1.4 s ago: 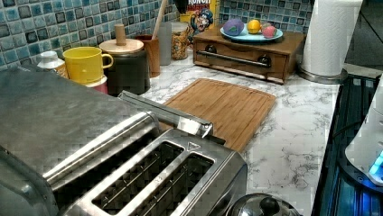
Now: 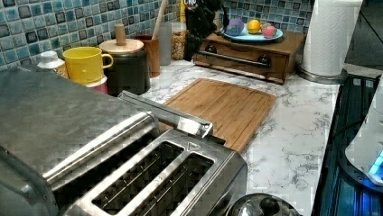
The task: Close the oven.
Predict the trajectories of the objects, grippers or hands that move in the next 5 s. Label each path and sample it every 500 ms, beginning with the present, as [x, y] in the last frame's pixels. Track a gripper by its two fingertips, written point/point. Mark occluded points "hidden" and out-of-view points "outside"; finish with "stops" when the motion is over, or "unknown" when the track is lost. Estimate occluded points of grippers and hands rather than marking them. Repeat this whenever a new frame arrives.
toaster oven door with silver handle: [159, 121] [159, 121] [159, 121] [159, 121] [159, 121] [159, 121] [159, 121] [158, 119] [151, 111] [143, 107] [135, 103]
black robot gripper: [186, 60]/[189, 61] [176, 69]/[180, 71] [177, 99]/[181, 101] [187, 117]/[191, 118] [175, 116]/[179, 118] [166, 115]/[170, 117] [165, 117]/[170, 119] [164, 115]/[168, 117] [156, 107]/[160, 109] [146, 101]/[151, 102] [137, 94]/[141, 96]

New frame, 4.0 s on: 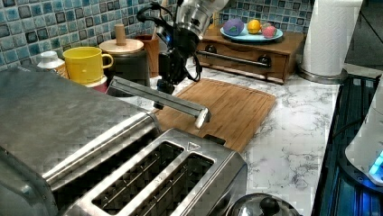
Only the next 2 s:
toaster oven door with silver handle: [151, 111] [143, 107] [135, 103] [126, 101] [117, 100]
black robot gripper: [156, 107]/[160, 109] [146, 101]/[151, 102] [137, 94]/[141, 96] [134, 98]/[139, 99] [119, 87]/[124, 88]

